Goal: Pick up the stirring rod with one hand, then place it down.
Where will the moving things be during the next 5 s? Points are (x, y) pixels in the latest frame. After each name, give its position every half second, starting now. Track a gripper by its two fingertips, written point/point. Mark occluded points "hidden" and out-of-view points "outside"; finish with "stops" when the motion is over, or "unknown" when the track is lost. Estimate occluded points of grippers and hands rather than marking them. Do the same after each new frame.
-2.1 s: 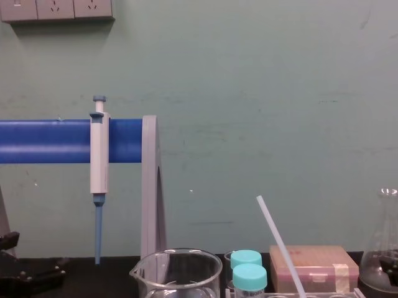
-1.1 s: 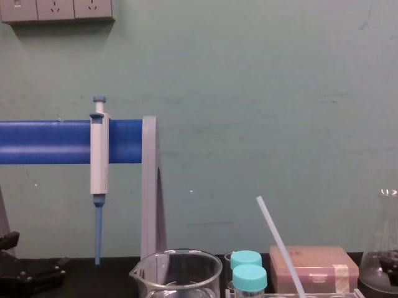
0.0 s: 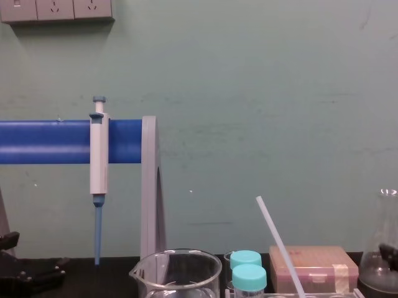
white plastic stirring rod: (292, 269) (292, 269) (292, 269) (292, 269) (292, 269) (292, 269) (294, 269) (295, 266) (295, 252) (313, 219) (356, 134)
right black gripper: (382, 251)/(397, 243) (331, 184)/(372, 168) (280, 202)/(317, 190) (255, 224)/(291, 213) (251, 239)/(286, 227) (254, 238)/(283, 228) (262, 236)/(278, 230) (268, 231)/(275, 228) (269, 213)/(276, 210) (291, 179)/(298, 176) (341, 92)/(350, 90)

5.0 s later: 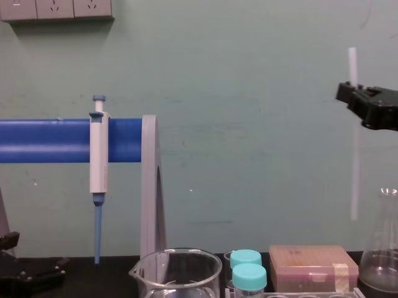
white plastic stirring rod: (356, 134) (372, 140) (372, 145) (371, 147) (369, 149) (368, 150) (367, 151) (367, 155) (351, 166) (326, 186) (311, 207)
right black gripper: (341, 92)/(350, 90) (357, 99)/(366, 97) (356, 103)/(365, 101) (353, 105)/(362, 103) (352, 107)/(360, 105) (351, 108)/(359, 106) (350, 110)/(359, 107) (350, 114)/(359, 111) (336, 121)/(344, 119) (308, 141)/(316, 138) (292, 162)/(300, 159)

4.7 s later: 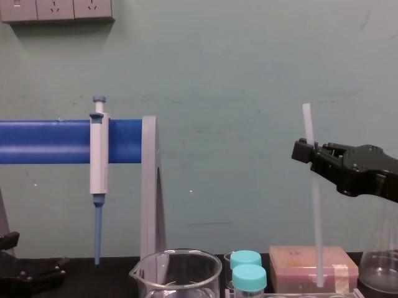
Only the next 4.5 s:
white plastic stirring rod: (316, 196) (308, 215) (301, 237) (300, 256) (304, 263) (297, 265) (292, 269) stops
right black gripper: (297, 151)/(305, 147) (289, 170)/(297, 166) (280, 192)/(289, 189) (280, 215)/(287, 212) (281, 222)/(289, 219) (278, 225)/(288, 219) (269, 227)/(290, 216) (298, 200)/(333, 188) (369, 215)/(397, 205) (371, 227)/(397, 217)

